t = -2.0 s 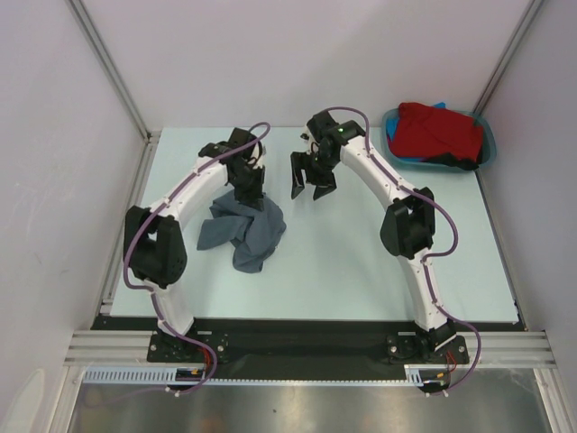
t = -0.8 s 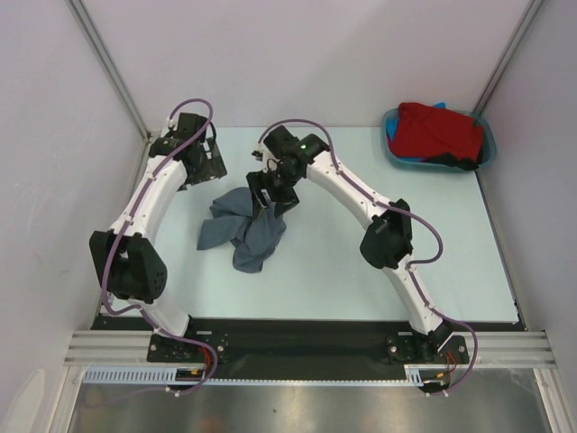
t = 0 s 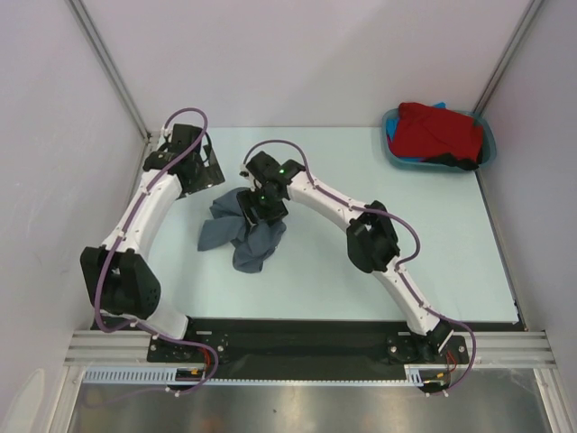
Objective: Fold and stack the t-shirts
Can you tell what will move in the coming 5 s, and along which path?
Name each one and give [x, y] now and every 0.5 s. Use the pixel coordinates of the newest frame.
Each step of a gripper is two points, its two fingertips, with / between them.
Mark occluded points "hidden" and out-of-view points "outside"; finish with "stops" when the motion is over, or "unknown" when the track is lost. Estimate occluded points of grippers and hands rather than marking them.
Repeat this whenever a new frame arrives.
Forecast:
grey-blue t-shirt: [245, 229] [243, 230] [263, 213] [330, 193] [328, 206] [326, 220] [325, 226] stops
robot's left gripper: [185, 194]/[215, 182] [186, 198]/[216, 186] [191, 200]/[221, 189] [212, 192]/[241, 183] [240, 186]/[269, 181] [237, 191]/[267, 185] [231, 201]/[260, 192] [270, 229]/[295, 222] [285, 244]/[308, 238] [307, 224]/[328, 217] [324, 217]/[345, 210]
robot's right gripper: [249, 232]/[268, 225] [255, 226]/[255, 226] [287, 171]/[288, 171] [352, 153]/[352, 153] [409, 148]/[409, 148] [288, 189]/[314, 186] [324, 168]/[355, 167] [359, 188]/[390, 191] [368, 204]/[396, 210] [353, 188]/[379, 196] [346, 179]/[367, 188]

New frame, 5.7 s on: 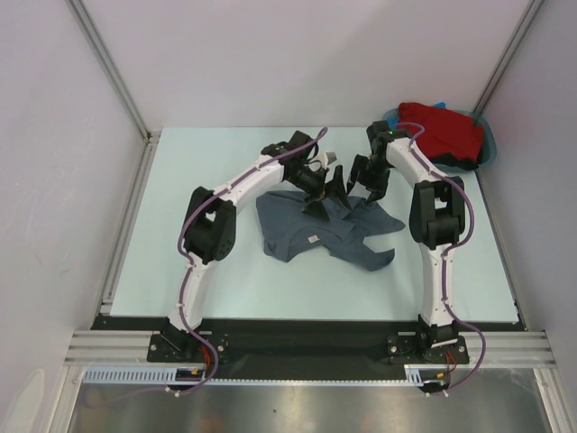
grey-blue t-shirt: [325, 226] [334, 222] [370, 220] [402, 223] [401, 225] [401, 225] [399, 225] [388, 225] [331, 219] [323, 222] [323, 222]
robot's left gripper: [330, 220]/[351, 211] [331, 218]/[352, 209] [329, 225]/[350, 215] [326, 228]/[347, 220] [314, 223]/[339, 218] [309, 207]/[333, 201] [325, 209]/[333, 206] [307, 200]/[307, 200] [242, 180]/[242, 180] [233, 187]/[233, 187] [235, 184]/[235, 184]
robot's right gripper: [348, 195]/[366, 203] [359, 196]/[359, 196] [432, 178]/[432, 178] [447, 186]/[475, 201] [408, 174]/[438, 187] [395, 177]/[425, 188] [397, 178]/[427, 189] [400, 179]/[430, 190] [396, 192]/[424, 199] [373, 204]/[398, 209] [362, 193]/[383, 201]

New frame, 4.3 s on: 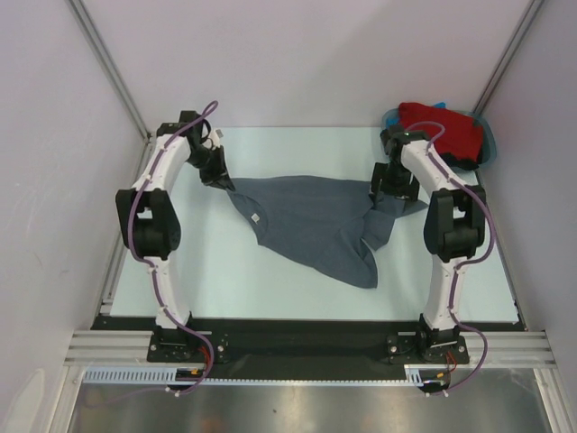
grey-blue t-shirt: [323, 222] [323, 222] [323, 222] [323, 222] [323, 222] [323, 222] [324, 222] [316, 227] [308, 257] [313, 284] [313, 283]
robot's left gripper: [233, 190]/[233, 190] [234, 185]/[234, 185] [235, 184]/[235, 184] [236, 183]/[236, 183] [237, 183]/[237, 183] [237, 183]/[237, 183] [237, 183]/[237, 183] [232, 190]/[232, 190] [223, 219]/[223, 219] stops
robot's right gripper: [378, 205]/[404, 210] [365, 194]/[388, 203] [360, 185]/[379, 194] [365, 186]/[384, 194] [374, 186]/[392, 193] [374, 189]/[380, 191] [376, 192]/[376, 192] [369, 202]/[369, 202] [350, 301]/[350, 301] [335, 241]/[367, 250] [340, 258]/[363, 261]

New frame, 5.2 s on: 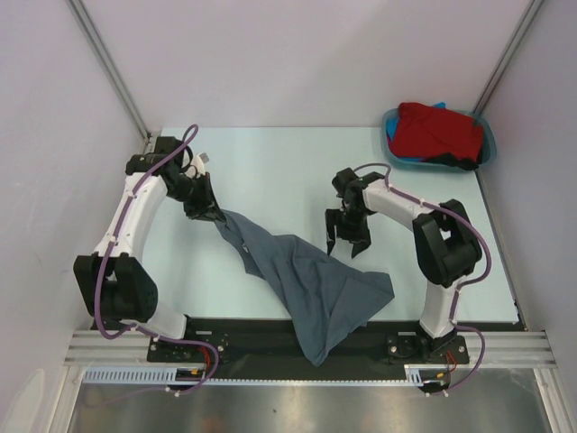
grey-blue t-shirt: [313, 283] [313, 283] [312, 265] [312, 247] [311, 229] [313, 232] [315, 236] [315, 253] [315, 262] stops
robot's left gripper: [224, 220]/[224, 220] [224, 221]/[224, 221] [224, 221]/[224, 221] [224, 220]/[224, 220] [230, 209]/[230, 209] [244, 179]/[244, 179] [248, 215]/[248, 215] [227, 286]/[254, 272] [231, 263]/[259, 253] [259, 221]/[282, 211] [266, 222]/[288, 211]
robot's right gripper: [329, 254]/[351, 256] [311, 252]/[333, 253] [311, 258]/[329, 258] [326, 257]/[326, 257] [343, 178]/[343, 178] [361, 162]/[361, 162] [339, 219]/[339, 219] [340, 274]/[365, 273] [350, 225]/[377, 226] [341, 213]/[363, 217] [344, 219]/[357, 221]

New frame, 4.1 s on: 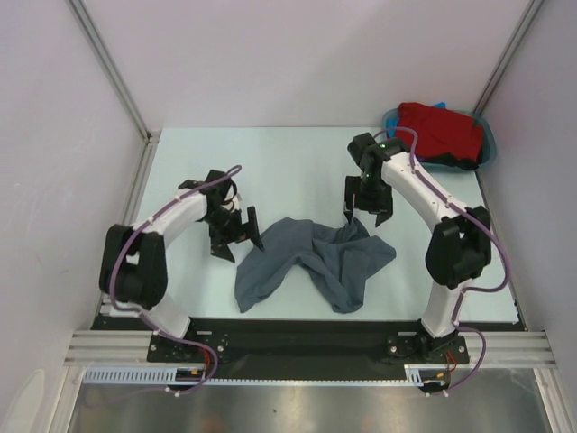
grey-blue t-shirt: [315, 262] [315, 262] [315, 262] [315, 262] [320, 249] [337, 232] [345, 227] [347, 226] [347, 225] [341, 225] [324, 221]
robot's left gripper: [235, 260]/[262, 249] [261, 218]/[284, 207] [267, 222]/[289, 211] [268, 224]/[289, 213] [268, 229]/[290, 219] [268, 225]/[290, 215] [274, 230]/[295, 220] [288, 225]/[306, 217] [294, 222]/[294, 222] [279, 195]/[279, 195] [222, 177]/[222, 177]
robot's right gripper: [350, 223]/[375, 225] [342, 213]/[363, 216] [344, 219]/[357, 221] [354, 230]/[356, 230] [358, 202]/[358, 202] [381, 170]/[381, 170] [392, 168]/[392, 168] [391, 168]/[391, 168] [391, 168]/[391, 168] [392, 174]/[392, 174] [375, 178]/[394, 181]

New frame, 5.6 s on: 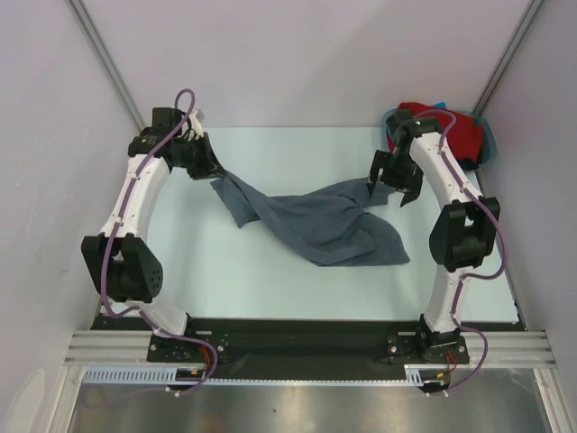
grey-blue t-shirt: [321, 221] [322, 223] [322, 223] [323, 222] [324, 208] [307, 211] [319, 246] [337, 279] [353, 274] stops
robot's left gripper: [226, 174]/[226, 174] [237, 178]/[237, 178] [238, 177]/[238, 177] [238, 177]/[238, 177] [223, 165]/[223, 165] [182, 159]/[182, 159] [179, 194]/[179, 194] [225, 142]/[225, 142] [245, 155]/[245, 155] [270, 214]/[287, 203] [263, 234]/[286, 231]
robot's right gripper: [372, 197]/[400, 205] [357, 231]/[381, 237] [356, 234]/[373, 238] [364, 228]/[364, 228] [398, 188]/[398, 188] [466, 183]/[466, 183] [526, 165]/[526, 165] [425, 153]/[425, 153] [376, 131]/[376, 131] [387, 131]/[387, 131] [397, 133]/[397, 133]

